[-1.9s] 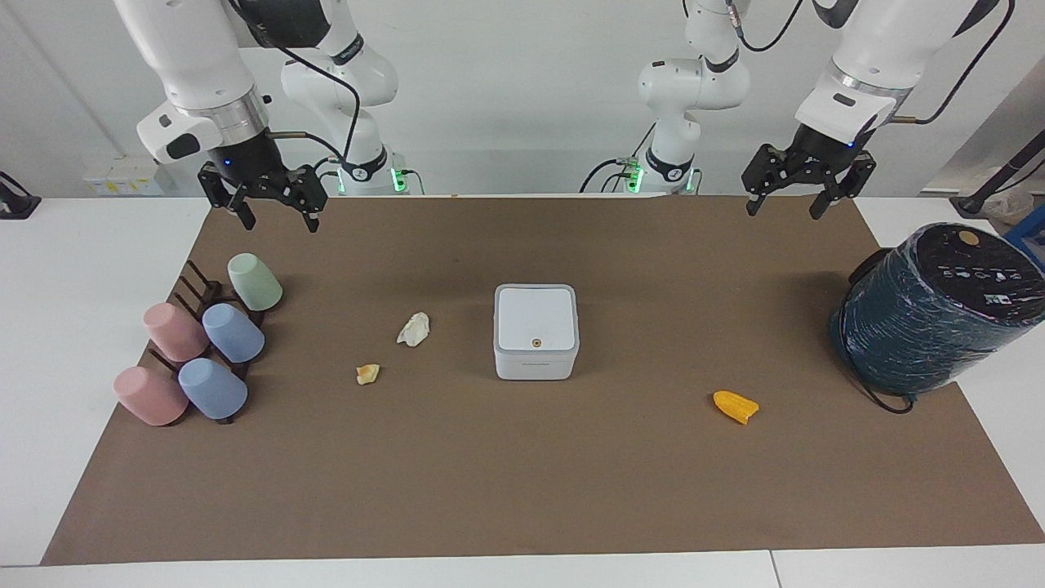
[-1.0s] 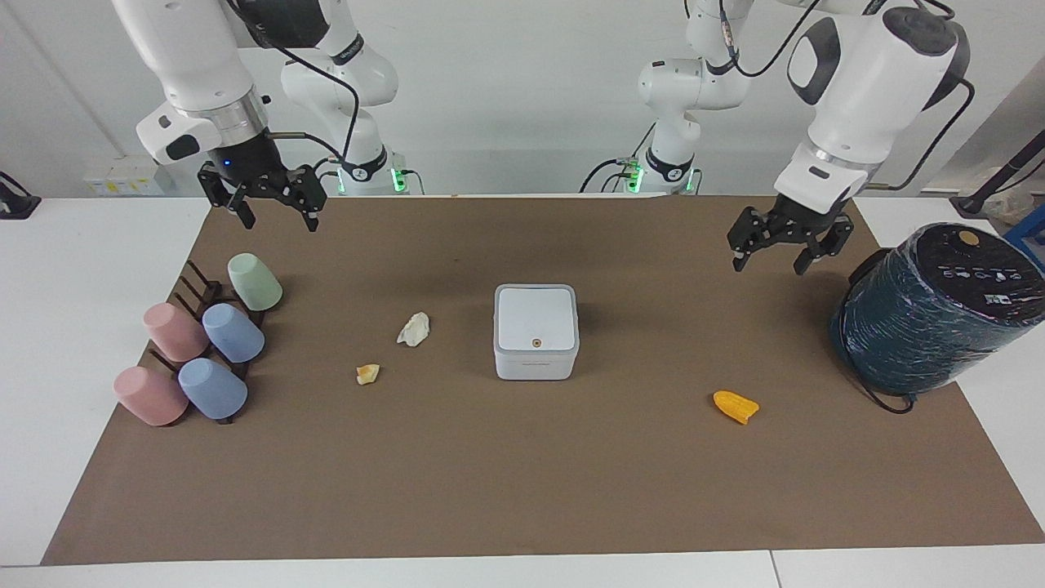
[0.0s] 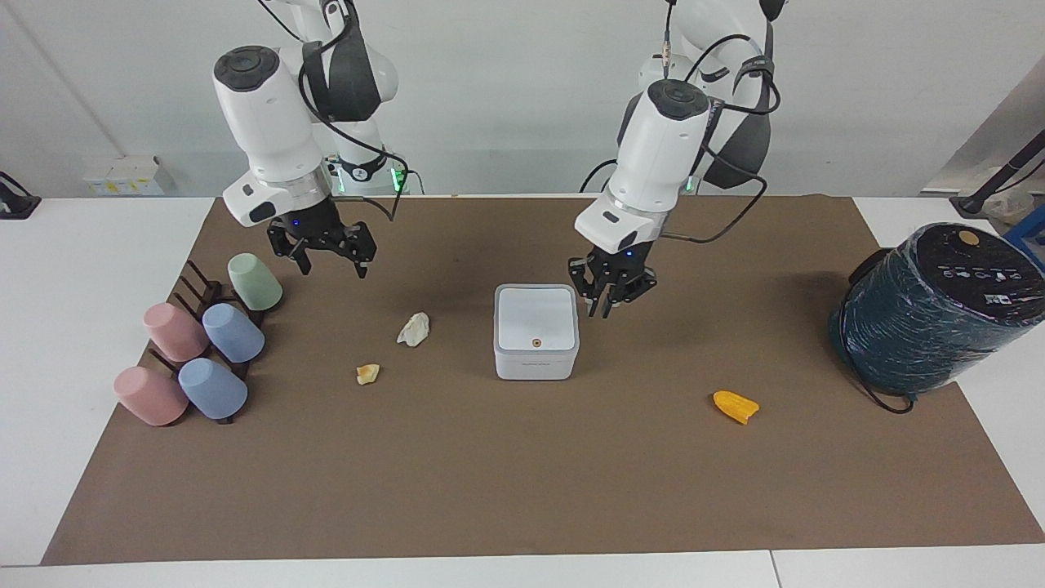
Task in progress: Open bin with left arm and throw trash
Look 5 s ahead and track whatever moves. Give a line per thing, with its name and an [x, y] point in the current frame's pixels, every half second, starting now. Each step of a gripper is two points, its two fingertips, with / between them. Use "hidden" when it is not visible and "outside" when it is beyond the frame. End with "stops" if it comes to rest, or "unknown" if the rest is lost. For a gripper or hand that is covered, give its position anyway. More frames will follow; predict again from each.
white crumpled paper: [413, 330] [413, 330] [413, 330] [411, 331] [417, 329] [443, 320] [491, 310] [528, 315] [520, 331] stops
orange scrap: [736, 407] [736, 407] [736, 407] [736, 407] [736, 407] [736, 407] [739, 407] [745, 408] [745, 414] [718, 411] [630, 384]
robot's left gripper: [588, 313]/[601, 315] [557, 327]/[558, 328] [540, 339]/[544, 340] [564, 315]/[574, 316] [642, 327]/[673, 327] [713, 370]/[762, 361] [706, 414]/[739, 394] [730, 422]/[755, 399] [730, 420]/[743, 407] [712, 416]/[724, 406] [618, 388]/[636, 380]
robot's right gripper: [311, 272]/[362, 276] [352, 307]/[400, 310] [375, 323]/[420, 324] [391, 333]/[422, 331] [412, 334]/[413, 334] [430, 323]/[431, 323] [482, 314]/[482, 314] [528, 318]/[529, 320] [512, 309]/[531, 333] [440, 325]/[468, 353] [392, 341]/[426, 365]

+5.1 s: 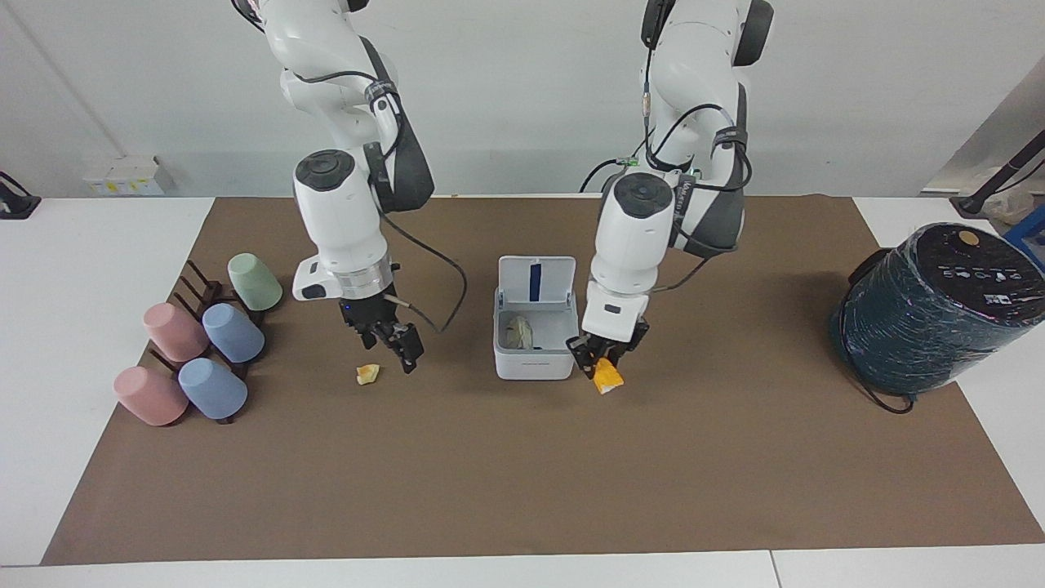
small pale yellow scrap: [367, 374] [367, 374] [366, 374] [380, 376] [423, 359] [486, 333] [514, 317] [507, 312] [508, 331] stops
orange scrap: [606, 376] [536, 323] [530, 338] [527, 345] stops
robot's left gripper: [590, 375]/[610, 367] [521, 324]/[544, 320] [519, 310]/[567, 300] [639, 303]/[692, 293] [764, 254]/[825, 249] [769, 200]/[834, 197] [759, 202]/[823, 202] [757, 211]/[820, 211] stops
robot's right gripper: [373, 348]/[409, 369] [348, 364]/[385, 381] [342, 369]/[382, 378] [370, 378]/[380, 379] [412, 364]/[414, 364] [496, 330]/[498, 331] [518, 316]/[533, 323] [502, 309]/[537, 325] [503, 311]/[539, 327] [446, 307]/[483, 323] [349, 263]/[396, 273]

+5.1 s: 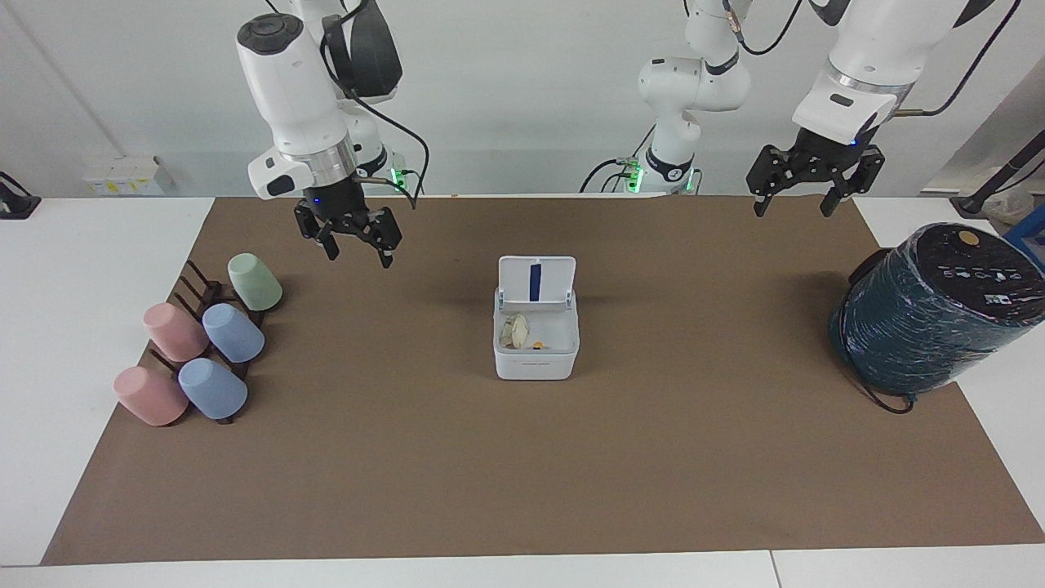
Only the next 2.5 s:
robot's right gripper: [336, 257]/[386, 264] [274, 237]/[333, 240] [247, 230]/[309, 233] [244, 238]/[303, 242] [244, 236]/[303, 239] [249, 233]/[309, 236]

